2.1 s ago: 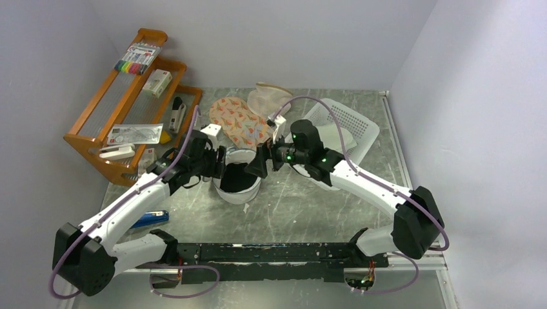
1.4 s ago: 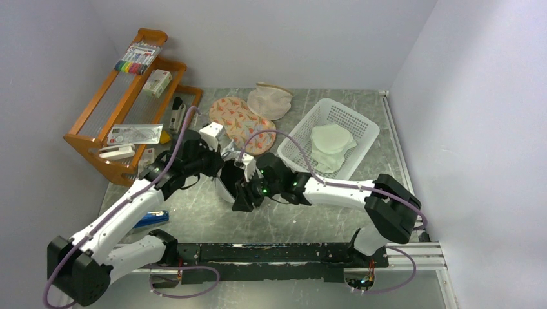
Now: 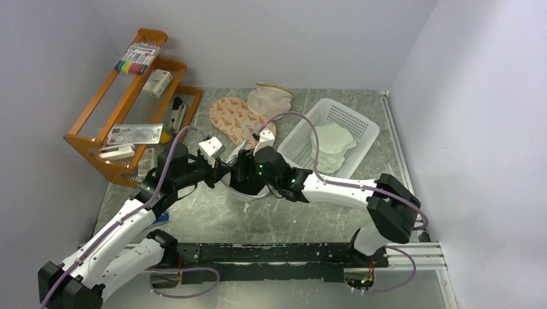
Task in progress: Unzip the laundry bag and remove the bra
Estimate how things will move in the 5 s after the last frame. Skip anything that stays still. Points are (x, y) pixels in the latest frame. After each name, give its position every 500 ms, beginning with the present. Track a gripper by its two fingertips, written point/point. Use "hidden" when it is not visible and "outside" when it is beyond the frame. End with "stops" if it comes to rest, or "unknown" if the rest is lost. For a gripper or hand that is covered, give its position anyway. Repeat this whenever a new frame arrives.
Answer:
black bra: (246, 180) (245, 179) (244, 179) (246, 181) (248, 181) (251, 179) (253, 167) (263, 152) (288, 147) (304, 135) (312, 138)
robot's left gripper: (231, 168)/(231, 168) (231, 168)/(231, 168) (233, 169)/(233, 169) (233, 170)/(233, 170) (233, 170)/(233, 170) (233, 170)/(233, 170) (233, 170)/(233, 170) (232, 170)/(234, 171) (228, 164)/(237, 173) (224, 161)/(236, 173) (223, 160)/(235, 172)
robot's right gripper: (234, 166)/(250, 162) (241, 165)/(256, 161) (247, 167)/(250, 166) (242, 167)/(243, 167) (241, 161)/(241, 161) (238, 143)/(239, 143) (240, 118)/(240, 117) (254, 95)/(255, 95) (304, 83)/(305, 83) (326, 86)/(327, 86) (326, 91)/(327, 91)

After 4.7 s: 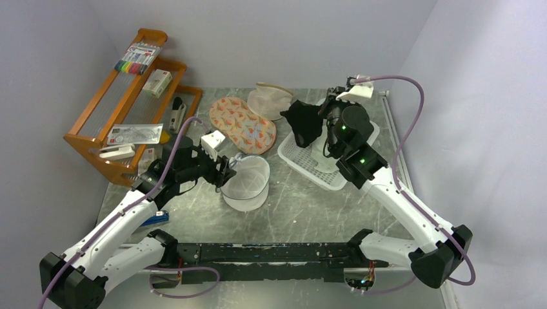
white mesh laundry bag: (245, 183) (245, 183) (245, 183) (245, 183) (245, 183) (245, 183) (246, 183) (254, 188) (258, 188) stops
black bra: (304, 122) (315, 147) (318, 153) (318, 149) stops
robot's left gripper: (224, 160)/(236, 172) (223, 160)/(235, 172) (223, 160)/(236, 172) (223, 161)/(236, 173) (223, 161)/(236, 173) (221, 159)/(234, 171) (218, 157)/(233, 169) (214, 165)/(229, 168) (213, 184)/(228, 178) (214, 196)/(222, 189) (219, 194)/(224, 191)
robot's right gripper: (329, 88)/(330, 88) (330, 90)/(331, 90) (345, 104)/(346, 105) (337, 106)/(351, 112) (310, 109)/(334, 112) (268, 141)/(290, 133) (255, 183)/(273, 176) (279, 183)/(284, 182) (290, 180)/(294, 180) (290, 179)/(298, 178) (288, 177)/(296, 176)

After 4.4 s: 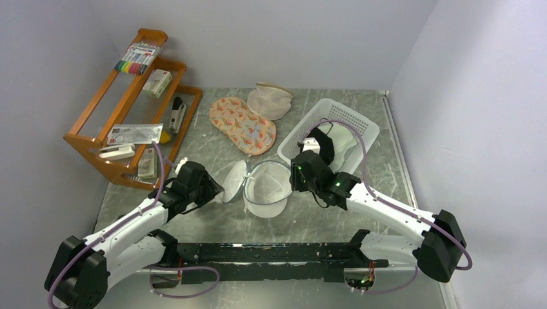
white mesh laundry bag: (261, 188) (260, 188) (260, 188) (257, 185) (255, 180) (255, 178) (256, 176) (256, 174) (257, 174) (257, 176) (256, 179)
robot's left gripper: (214, 196)/(223, 188) (218, 195)/(223, 192) (221, 191)/(227, 189) (215, 187)/(215, 187) (213, 160)/(213, 160) (223, 149)/(223, 149) (232, 143)/(232, 143) (232, 141)/(232, 141) (234, 142)/(234, 142) (234, 142)/(234, 142) (230, 142)/(238, 149)
robot's right gripper: (291, 179)/(298, 178) (288, 177)/(296, 176) (287, 177)/(296, 175) (284, 178)/(298, 175) (271, 168)/(290, 164) (249, 163)/(263, 160) (249, 146)/(264, 148) (248, 139)/(259, 153) (251, 123)/(255, 136) (242, 131)/(246, 140) (245, 142)/(245, 143)

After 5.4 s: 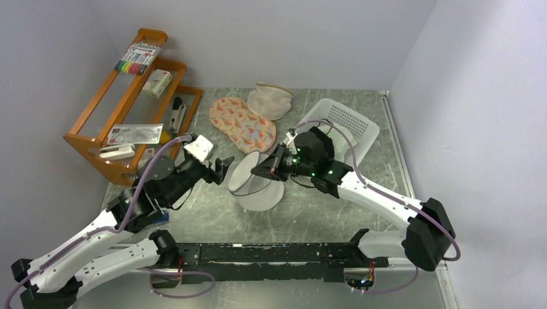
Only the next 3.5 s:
robot's left gripper: (216, 142)/(235, 156) (233, 157)/(250, 167) (237, 161)/(254, 170) (233, 159)/(253, 169) (218, 141)/(240, 145) (205, 109)/(228, 111) (163, 48)/(195, 56) (158, 60)/(190, 68)
robot's right gripper: (252, 171)/(253, 171) (271, 177)/(271, 177) (276, 189)/(276, 190) (277, 192)/(281, 192) (274, 175)/(288, 172) (301, 131)/(322, 131) (344, 87)/(372, 92) (376, 88)/(412, 88)

